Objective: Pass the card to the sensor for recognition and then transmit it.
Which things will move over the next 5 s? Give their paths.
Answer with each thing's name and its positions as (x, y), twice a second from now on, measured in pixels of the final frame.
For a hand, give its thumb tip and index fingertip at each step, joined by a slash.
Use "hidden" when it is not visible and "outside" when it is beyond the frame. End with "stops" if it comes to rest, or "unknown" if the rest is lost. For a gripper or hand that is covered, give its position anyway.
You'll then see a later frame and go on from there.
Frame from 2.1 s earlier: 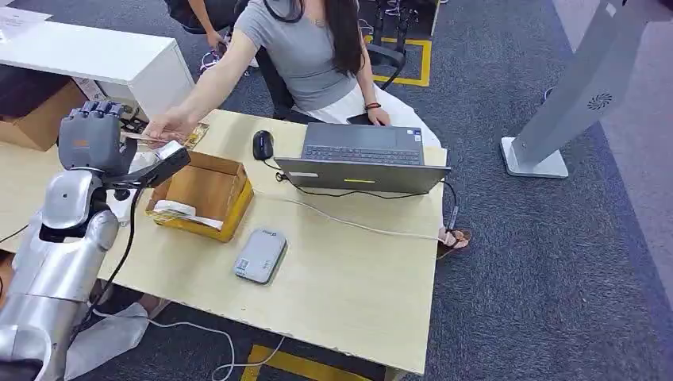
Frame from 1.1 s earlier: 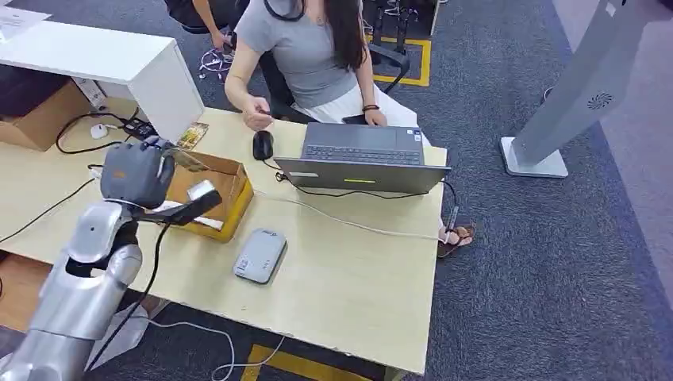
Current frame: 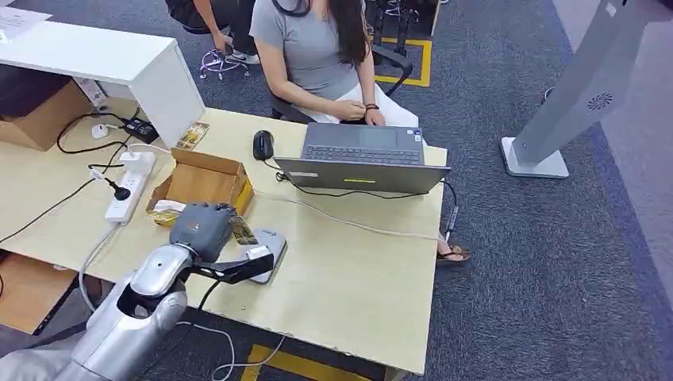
gold picture card: (240, 228) (245, 247) (246, 256) (230, 195) (196, 126) (187, 108) (236, 131) (231, 146) (232, 157) stops
robot hand: (231, 222)/(230, 209) (238, 241)/(239, 228) (241, 249)/(241, 236) (222, 191)/(221, 177) (185, 122)/(184, 107) (175, 107)/(174, 92) (199, 148)/(200, 92) (213, 204)/(218, 140) (176, 243)/(185, 182) (169, 237)/(178, 177) (187, 234)/(194, 178)
human hand on the left: (361, 107)/(364, 115) (318, 108)/(318, 119) (249, 148)/(260, 146) (248, 149)/(259, 146) (217, 121)/(221, 131) (192, 107)/(188, 120) (229, 122)/(225, 130) (232, 134)/(224, 141) (248, 153)/(259, 146) stops

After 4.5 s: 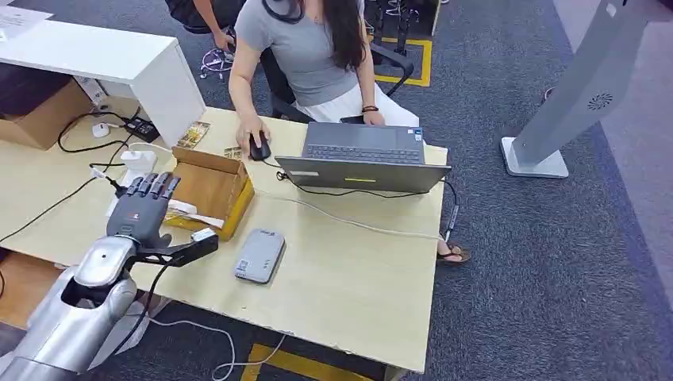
gold picture card: (170, 216) hidden hidden hidden (199, 225) (198, 209) (196, 182) (195, 152) (178, 92) (172, 79) (230, 115)
robot hand: (169, 237)/(178, 177) (187, 234)/(194, 178) (192, 231)/(201, 186) (194, 231)/(202, 195) (196, 228)/(197, 206) (195, 210)/(193, 194) (193, 183)/(191, 167) (189, 152)/(187, 134) (171, 93)/(170, 74) (166, 82)/(164, 61) (162, 101)/(164, 31)
human hand on the left: (247, 154)/(259, 146) (246, 152)/(257, 144) (243, 150)/(253, 145) (243, 150)/(253, 145) (243, 151)/(254, 146) (243, 152)/(254, 146) (243, 152)/(254, 146) (243, 152)/(254, 146) (219, 120)/(217, 131) (177, 83)/(168, 94) (220, 106)/(216, 117)

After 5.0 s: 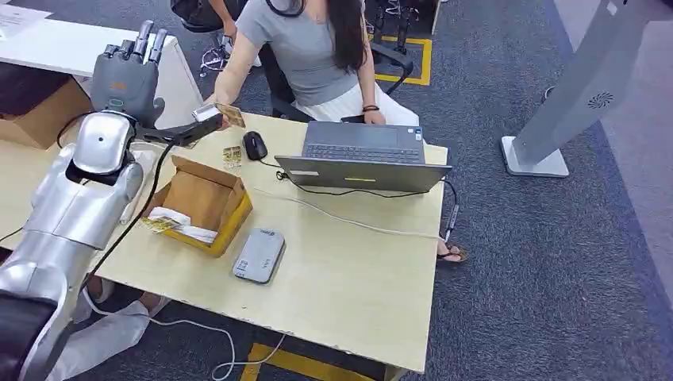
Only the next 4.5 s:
gold picture card: (230, 115) (225, 161) (231, 159) stops
robot hand: (162, 101)/(164, 31) (177, 189)/(144, 120) outside outside outside outside outside outside outside outside
human hand on the left: (220, 106)/(216, 117) (223, 147)/(213, 154) stops

